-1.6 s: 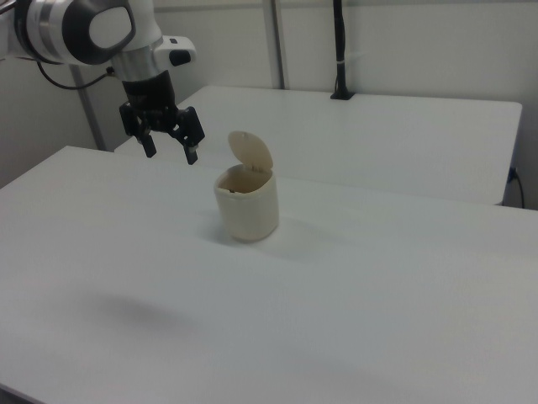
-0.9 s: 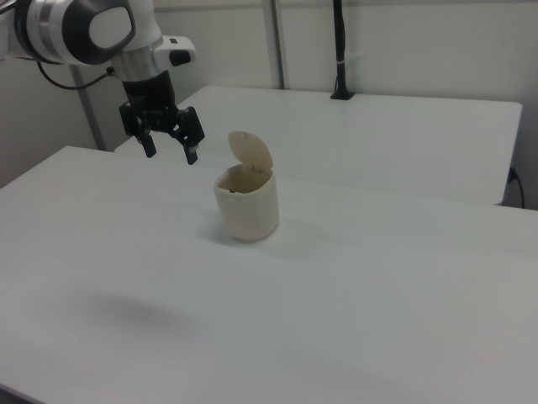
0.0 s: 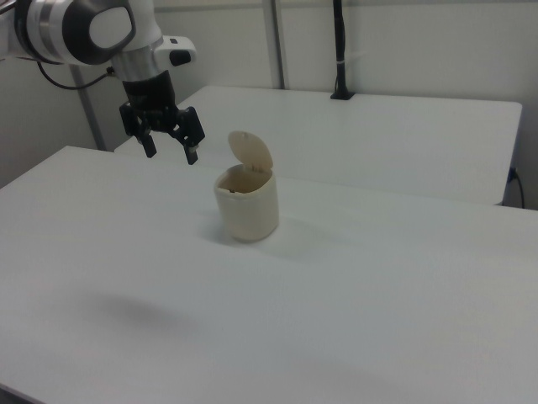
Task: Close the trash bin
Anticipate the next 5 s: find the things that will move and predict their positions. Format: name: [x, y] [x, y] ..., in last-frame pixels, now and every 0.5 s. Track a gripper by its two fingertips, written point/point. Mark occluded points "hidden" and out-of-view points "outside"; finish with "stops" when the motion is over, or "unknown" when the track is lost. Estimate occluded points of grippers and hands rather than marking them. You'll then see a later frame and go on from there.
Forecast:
gripper: [194, 161]/[156, 156] [194, 162]/[156, 156] [197, 161]/[160, 155] [204, 156]/[174, 145] [215, 142]/[195, 125] [227, 128]/[218, 110] [238, 112]/[238, 111] [253, 110]/[253, 110] [256, 117]/[256, 117] [250, 124]/[250, 123] [250, 126]/[250, 126]

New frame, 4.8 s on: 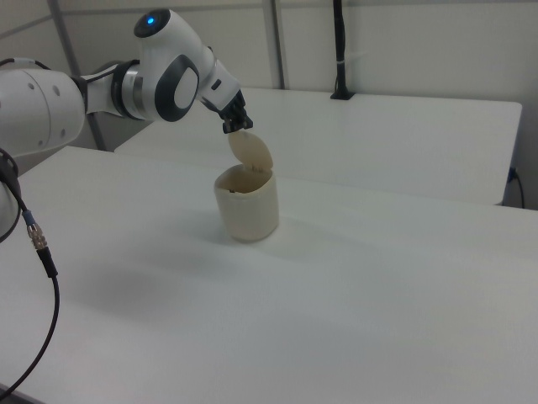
cream trash bin lid: [250, 151] [250, 153] [249, 155] [248, 156] [247, 160] [246, 165] [245, 171] [244, 175] [244, 177] stops
gripper: [250, 126]/[250, 126] [250, 127]/[250, 127] [250, 132]/[250, 132] [245, 139]/[245, 138] [242, 147]/[242, 147] [242, 158]/[242, 158] [242, 167]/[242, 167] [241, 173]/[241, 173] [235, 179]/[235, 179] stops

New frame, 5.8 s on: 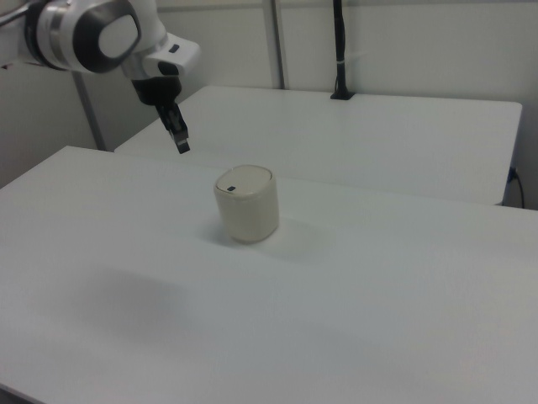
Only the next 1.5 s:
gripper: [186, 150]/[186, 150] [186, 157]/[180, 153] [207, 158]/[175, 149] [199, 165]/[165, 158]

